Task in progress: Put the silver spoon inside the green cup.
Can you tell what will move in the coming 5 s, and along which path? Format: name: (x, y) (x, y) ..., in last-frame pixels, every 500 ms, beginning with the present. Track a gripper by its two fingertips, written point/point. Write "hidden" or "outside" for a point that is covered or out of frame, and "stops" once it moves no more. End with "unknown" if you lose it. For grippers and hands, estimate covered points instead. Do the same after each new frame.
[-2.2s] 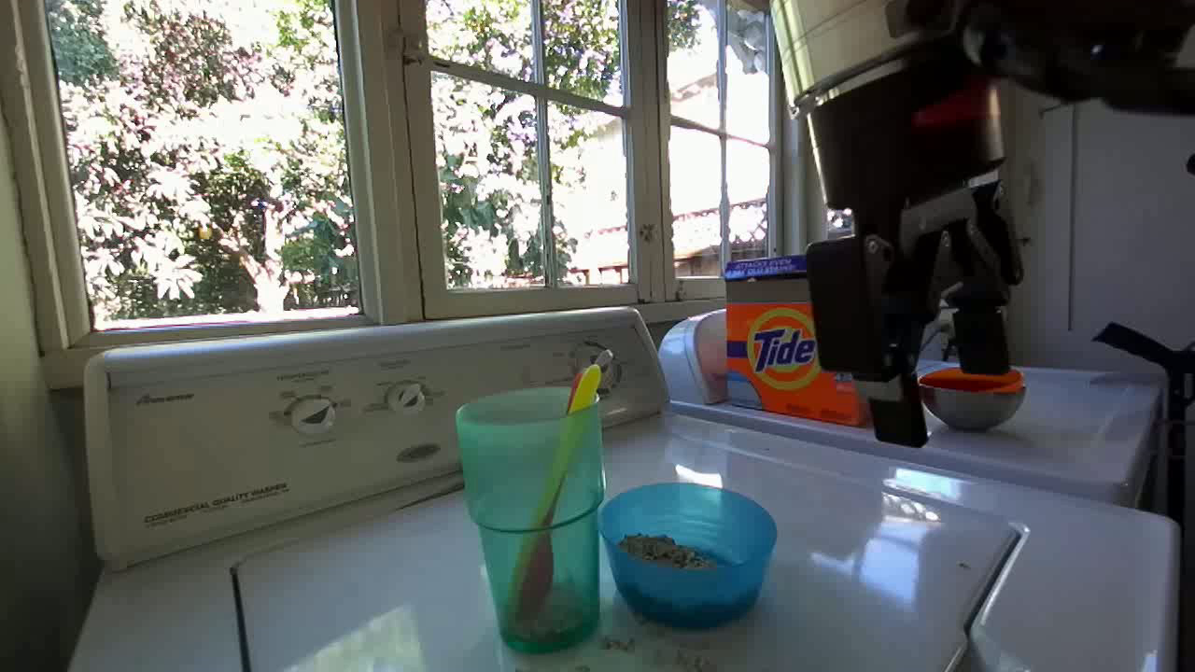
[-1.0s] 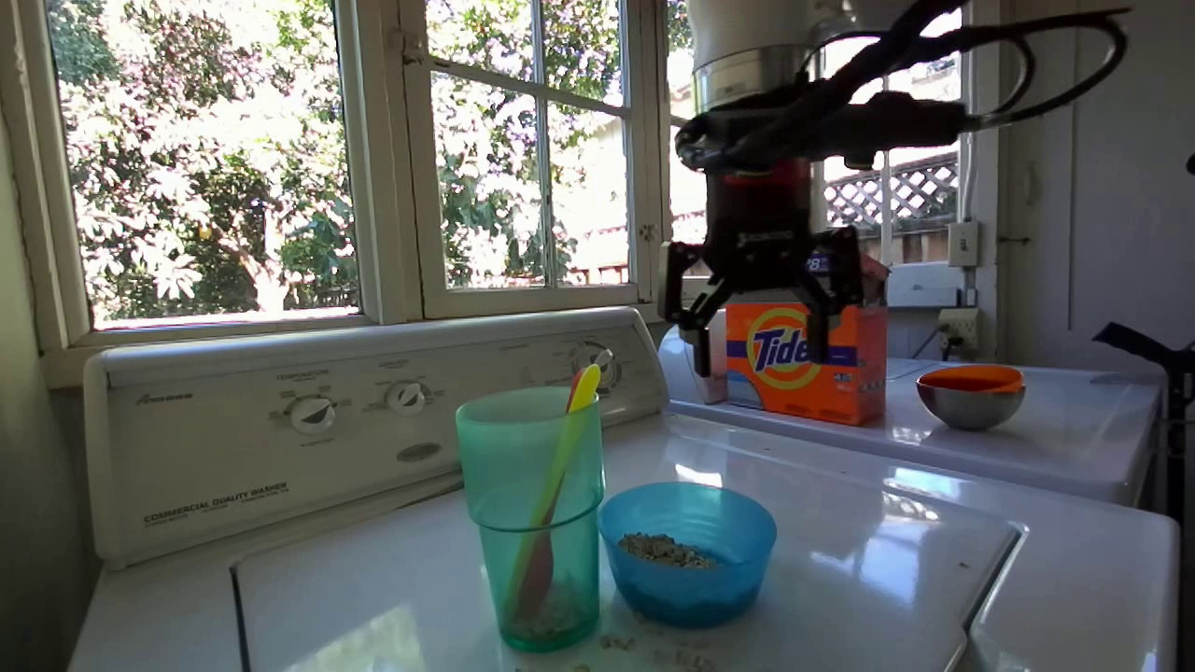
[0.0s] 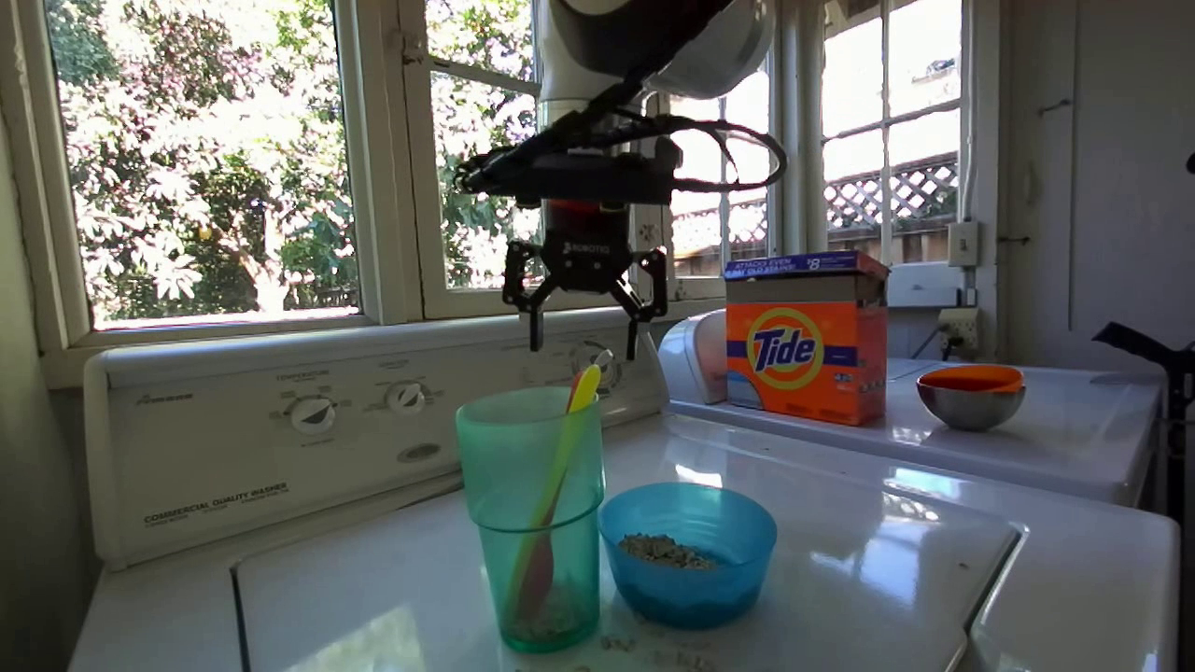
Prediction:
gripper: (630, 357)/(543, 350) (595, 388)/(516, 371) (574, 443)/(505, 420) (558, 454)/(493, 429) (572, 456)/(505, 438) (577, 465)/(510, 448) (572, 483)/(507, 464) (554, 453)/(489, 432) (570, 439)/(504, 422) (567, 467)/(499, 452) (560, 476)/(493, 459)

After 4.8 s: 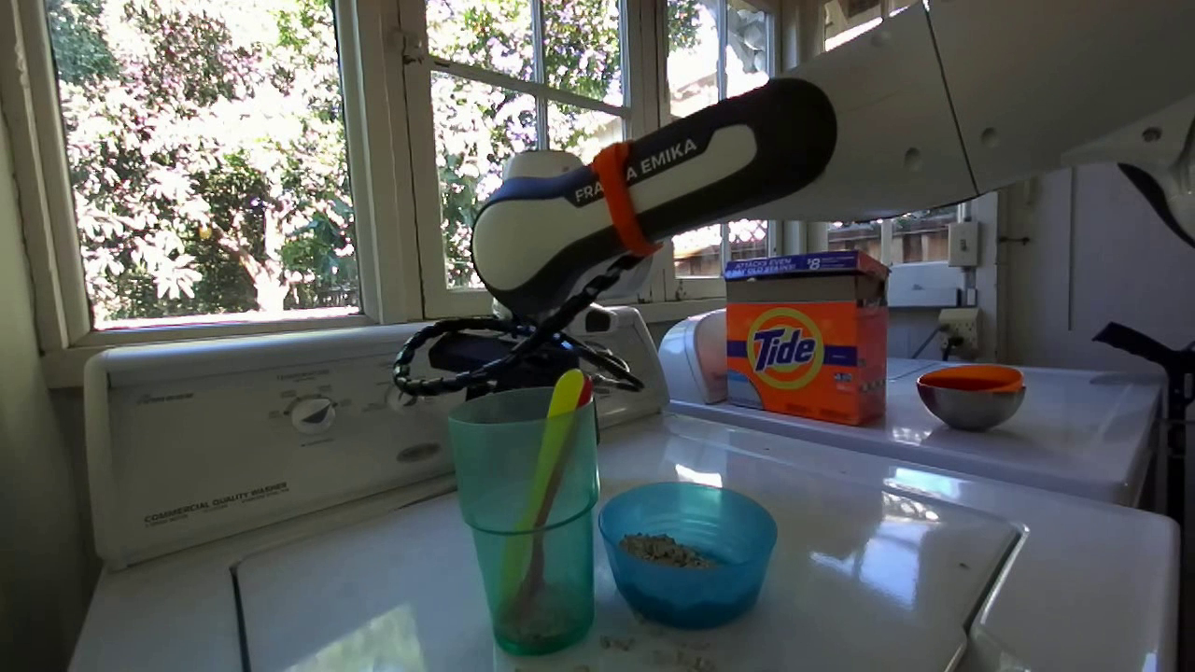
silver spoon: (467, 485) (467, 485) (467, 485) (467, 485) (467, 485) (467, 485) (488, 484) (520, 456) (563, 388) (596, 314) (598, 272)
gripper: (563, 480)/(496, 464) (556, 466)/(489, 450) (555, 460)/(488, 444) (549, 460)/(483, 442) (556, 479)/(490, 462) (567, 477)/(517, 464) (563, 463)/(550, 460) (571, 441)/(568, 440) (608, 364)/(605, 364) (638, 302)/(634, 303) (634, 252)/(630, 252)

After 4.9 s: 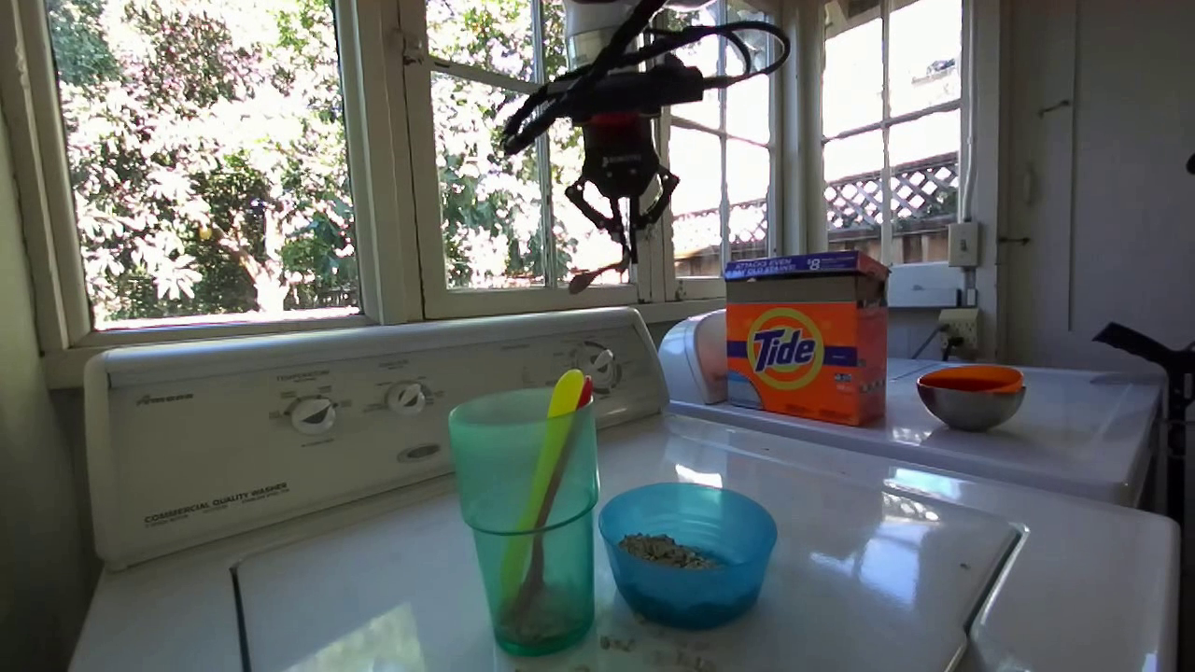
silver spoon: (597, 274) (601, 266) (558, 232) (512, 197) (481, 176) (492, 191) (503, 207) (536, 251) (573, 299) (538, 307) (521, 353)
gripper: (636, 262)/(631, 262) (637, 250)/(633, 251) (570, 188)/(566, 188) (563, 154)/(557, 155) (538, 176)/(532, 176) (565, 197)/(559, 197) (577, 185)/(572, 186) (616, 193)/(610, 194) (619, 226)/(613, 227) (565, 211)/(559, 213) (533, 244)/(526, 246)

